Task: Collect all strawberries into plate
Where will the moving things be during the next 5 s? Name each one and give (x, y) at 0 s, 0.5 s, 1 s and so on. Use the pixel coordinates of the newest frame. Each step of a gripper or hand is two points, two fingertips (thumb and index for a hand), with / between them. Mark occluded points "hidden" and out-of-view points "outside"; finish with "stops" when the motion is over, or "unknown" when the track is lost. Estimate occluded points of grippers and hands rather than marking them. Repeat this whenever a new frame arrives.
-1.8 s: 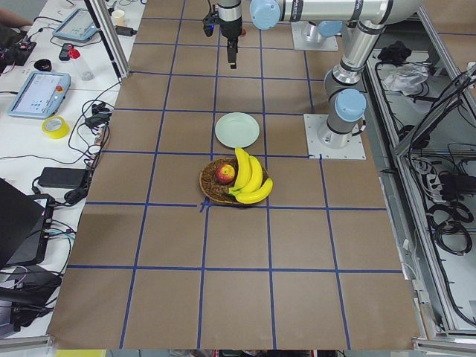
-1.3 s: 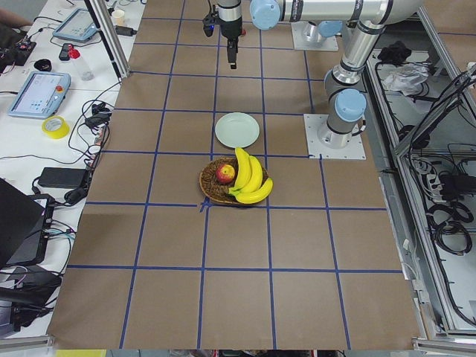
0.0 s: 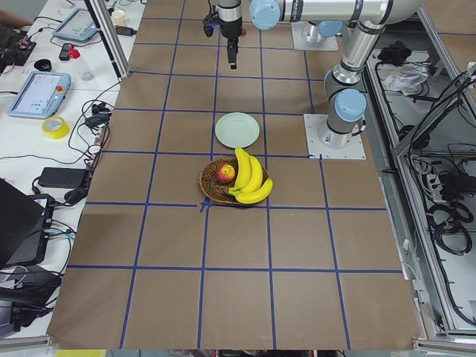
robot's right gripper: outside outside (232, 10)/(232, 0) (233, 32)/(234, 23) (233, 38)/(234, 29) (234, 43)/(234, 35) (233, 41)/(234, 38) (230, 49)/(231, 46) (231, 65)/(233, 62) (229, 82)/(231, 79) (226, 85)/(231, 78)

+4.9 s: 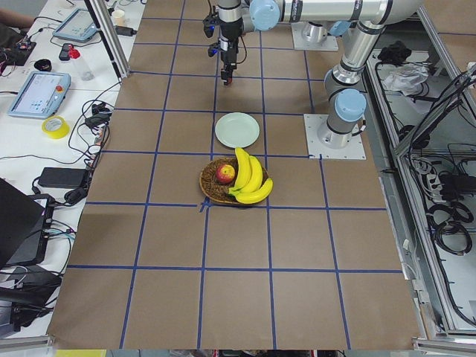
small red strawberry: (243, 32) (243, 32) (243, 32) (243, 32) (243, 32) hidden hidden hidden hidden (231, 79) (227, 85)
robot's right gripper: (227, 85)/(231, 80) (224, 72)/(230, 64) (225, 44)/(230, 36) (233, 32)/(235, 23) (243, 35)/(244, 27) (245, 35)/(245, 30) (242, 34)/(243, 31) (237, 44)/(239, 41) (236, 63)/(238, 60) (231, 79)/(234, 76) (229, 88)/(232, 85)

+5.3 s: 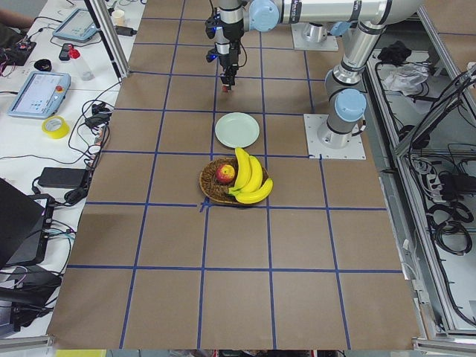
robot's right gripper: (230, 90)/(234, 86) (228, 87)/(234, 80) (227, 65)/(232, 56) (231, 36)/(233, 27) (230, 22)/(232, 13) (228, 23)/(229, 14) (235, 27)/(235, 19) (235, 26)/(235, 22) (233, 30)/(234, 26) (238, 52)/(240, 48) (240, 71)/(243, 68)

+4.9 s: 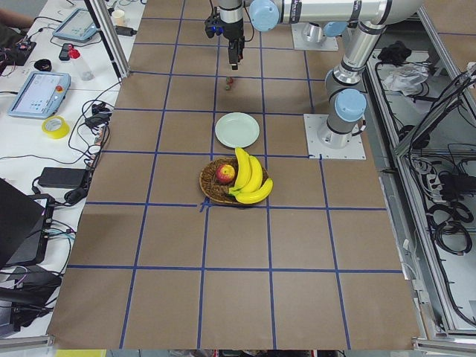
robot's left gripper: (235, 70)/(237, 56) (235, 70)/(237, 56) (235, 70)/(237, 56) (235, 70)/(237, 56) (235, 70)/(237, 56) (236, 70)/(237, 55) (236, 71)/(237, 56) (237, 72)/(236, 57) (236, 80)/(232, 65) (237, 86)/(233, 73) (236, 91)/(231, 79)
robot's right gripper: (240, 66)/(242, 63) (235, 82)/(238, 79) (230, 93)/(234, 90) (230, 97)/(234, 93) (228, 95)/(236, 87) (224, 72)/(231, 63) (220, 31)/(224, 23) outside outside outside outside

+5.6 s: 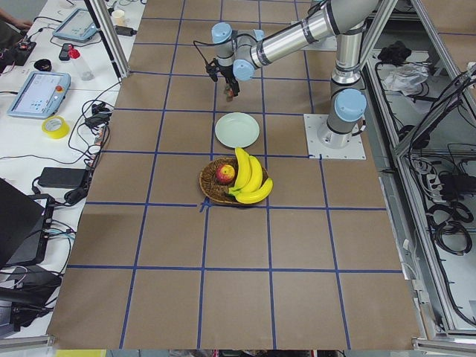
small red strawberry: (230, 94) (230, 94) (230, 94) (230, 94) (230, 94) (230, 95) (231, 103) (232, 114) (234, 123) (239, 123) (243, 123)
robot's left gripper: (236, 96)/(229, 84) (236, 98)/(228, 87) (236, 98)/(229, 89) (237, 99)/(230, 90) (235, 97)/(232, 93) (232, 96)/(229, 93) (230, 106)/(228, 102) (232, 117)/(230, 113) (237, 126)/(236, 122) (237, 126)/(234, 115) (235, 114)/(233, 101)

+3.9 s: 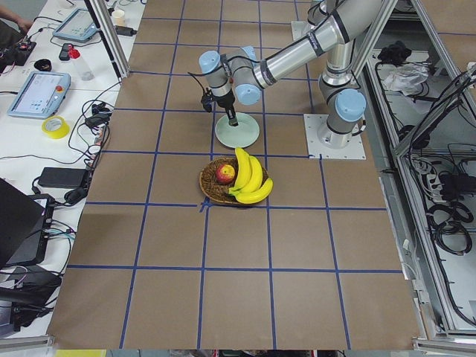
small red strawberry: (234, 123) (238, 123) (242, 123) (247, 123) stops
person's hand: (25, 30)/(28, 33) (25, 30)/(28, 33) (25, 30)/(28, 33) (25, 30)/(28, 33) (25, 29)/(30, 31) (29, 26)/(35, 27) (44, 19)/(52, 18) (54, 14)/(64, 11) (55, 15)/(65, 12) (53, 14)/(61, 11) (49, 14)/(56, 10)
robot's left gripper: (236, 125)/(235, 121) (237, 127)/(234, 118) (236, 117)/(233, 104) (237, 104)/(230, 92) (239, 91)/(226, 82) (236, 88)/(222, 81) (233, 90)/(219, 83) (233, 90)/(220, 84) (233, 89)/(222, 85) (229, 87)/(224, 84) (228, 92)/(224, 89)

